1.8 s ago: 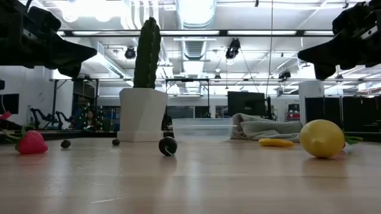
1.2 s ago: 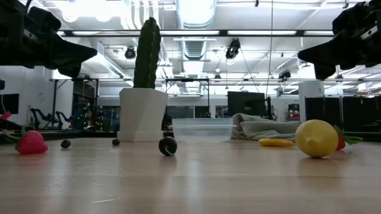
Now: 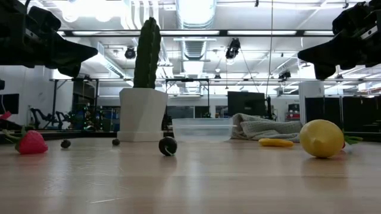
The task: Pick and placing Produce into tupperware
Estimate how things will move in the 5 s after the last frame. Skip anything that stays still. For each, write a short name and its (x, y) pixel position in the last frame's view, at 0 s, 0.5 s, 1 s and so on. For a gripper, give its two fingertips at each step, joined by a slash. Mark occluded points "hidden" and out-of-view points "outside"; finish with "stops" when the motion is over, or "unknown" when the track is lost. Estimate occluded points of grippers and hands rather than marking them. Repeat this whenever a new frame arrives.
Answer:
robot's right gripper: (298, 56)/(298, 56) (298, 56)/(298, 56) (298, 54)/(298, 54) (293, 56)/(293, 56) (282, 61)/(278, 65) (277, 103)/(277, 104) (273, 132)/(274, 129) (275, 138)/(275, 134) (279, 144)/(280, 139) (278, 144)/(278, 142) (278, 144)/(278, 144)

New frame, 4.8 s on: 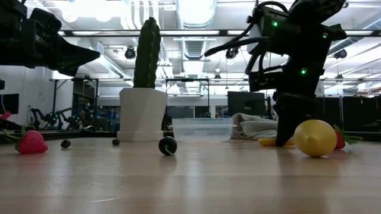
yellow baby corn: (276, 143) (274, 140) (231, 103) (223, 103) (216, 104) (215, 112) (215, 122) (215, 131) (216, 134) stops
robot's right gripper: (278, 145)/(278, 144) (273, 139)/(273, 139) (231, 102)/(231, 102) (217, 96)/(217, 96) (215, 101)/(215, 101) (210, 123)/(210, 123) (212, 131)/(212, 131) (212, 131)/(213, 131) (211, 131)/(213, 130) (215, 88)/(217, 90) outside/(261, 7)

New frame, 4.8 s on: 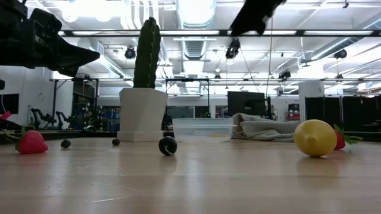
robot's right gripper: (234, 27)/(234, 32) (295, 7)/(292, 15) (341, 64)/(338, 68) (360, 107)/(355, 106) (359, 124)/(354, 121) (361, 139)/(356, 135) (352, 141)/(348, 136) (353, 145)/(350, 141) (356, 145)/(356, 145) (360, 138)/(358, 137) (361, 134)/(354, 132)

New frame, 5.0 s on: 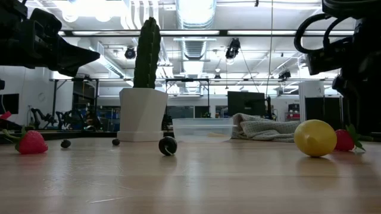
red strawberry: (346, 140) (346, 140) (346, 140) (335, 134) (306, 120) (266, 104) (226, 96) (206, 109) (201, 122) (202, 131) (202, 132)
robot's right gripper: (361, 134)/(354, 132) (364, 140)/(357, 136) (363, 144)/(357, 141) (359, 141)/(358, 141) (316, 120)/(316, 120) (274, 105)/(274, 105) (232, 94)/(232, 94) (216, 113)/(216, 113) (212, 126)/(212, 126) stops

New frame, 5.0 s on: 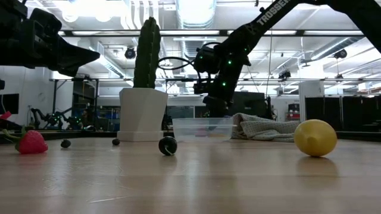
robot's right gripper: (211, 128)/(211, 127) (207, 106)/(209, 106) (209, 78)/(211, 79) (233, 60)/(233, 63) (286, 30)/(282, 37) (366, 51)/(349, 63) outside/(368, 107) outside/(380, 126) outside/(379, 137) outside outside

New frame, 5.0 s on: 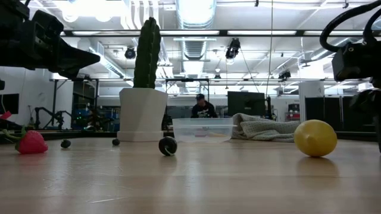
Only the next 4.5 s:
small dark berry: hidden hidden hidden hidden hidden (327, 105) (259, 81) (228, 80) (205, 102) (192, 127)
robot's right gripper: outside outside outside outside outside (320, 107)/(317, 108) (257, 83)/(257, 83) (226, 81)/(227, 81) (203, 102)/(204, 102) (193, 121)/(193, 121)

